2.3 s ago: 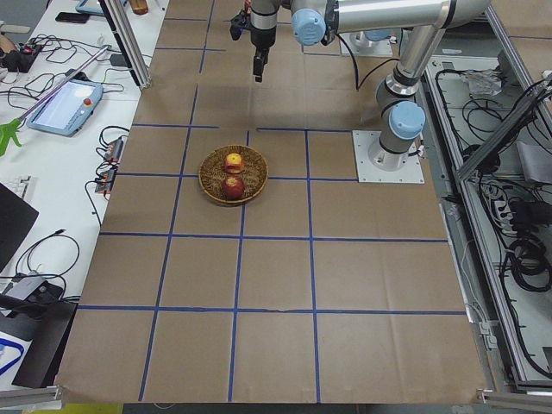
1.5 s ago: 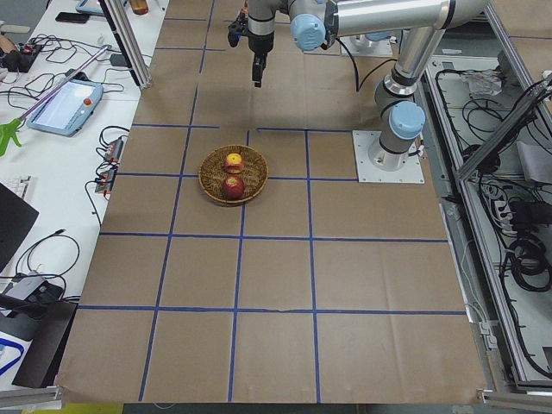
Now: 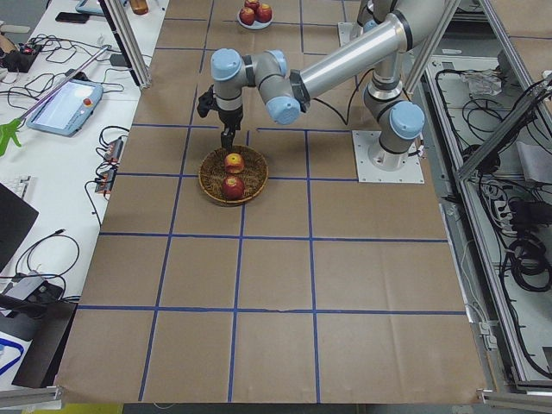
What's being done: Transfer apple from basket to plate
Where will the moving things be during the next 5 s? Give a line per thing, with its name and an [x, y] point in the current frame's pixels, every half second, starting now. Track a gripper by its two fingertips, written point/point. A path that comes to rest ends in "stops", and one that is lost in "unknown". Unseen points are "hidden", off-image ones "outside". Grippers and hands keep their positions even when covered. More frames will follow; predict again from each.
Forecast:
red-yellow apple: [234, 163] [234, 163] [234, 163] [236, 140] [238, 115] [242, 93] [246, 81] [247, 79] [249, 77] [250, 79] [250, 82]
right gripper: [227, 152]/[227, 141] [229, 162]/[229, 151] [230, 172]/[231, 161] [234, 149]/[235, 138] [239, 124]/[239, 113] [243, 100]/[243, 90] [247, 88]/[247, 79] [249, 86]/[249, 76] [252, 83]/[252, 74] [251, 85]/[251, 76] [251, 87]/[251, 79]

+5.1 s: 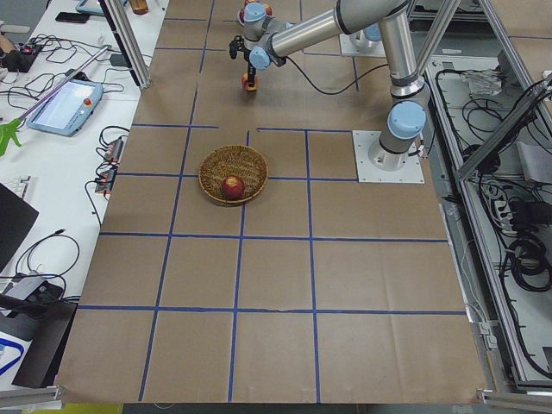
red-yellow apple: [250, 83] [250, 83] [250, 83] [250, 83] [250, 83] [250, 83] [250, 83] [250, 83] [248, 73] [244, 45] [247, 17]
right gripper: [251, 87]/[251, 79] [252, 79]/[252, 71] [254, 71]/[253, 63] [255, 64]/[255, 56] [258, 67]/[258, 59] [261, 69]/[261, 62] stops
left gripper: outside outside outside outside outside outside [243, 82]/[244, 74] [245, 86]/[246, 78] [244, 80]/[245, 71] [239, 53]/[240, 44] [241, 25]/[242, 16]

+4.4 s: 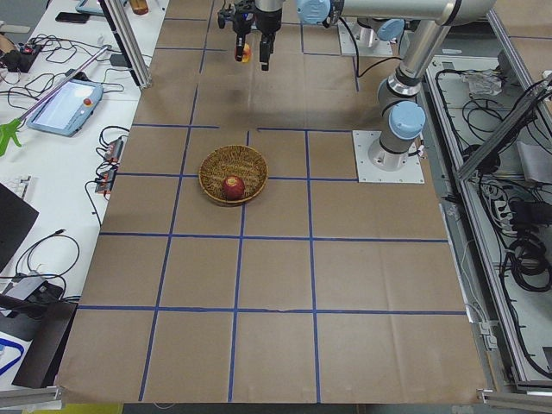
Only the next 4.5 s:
red-yellow apple: [243, 53] [247, 17] hidden hidden hidden hidden hidden hidden hidden hidden
left gripper: [239, 60]/[240, 52] [241, 25]/[242, 16] outside outside outside outside outside outside outside outside

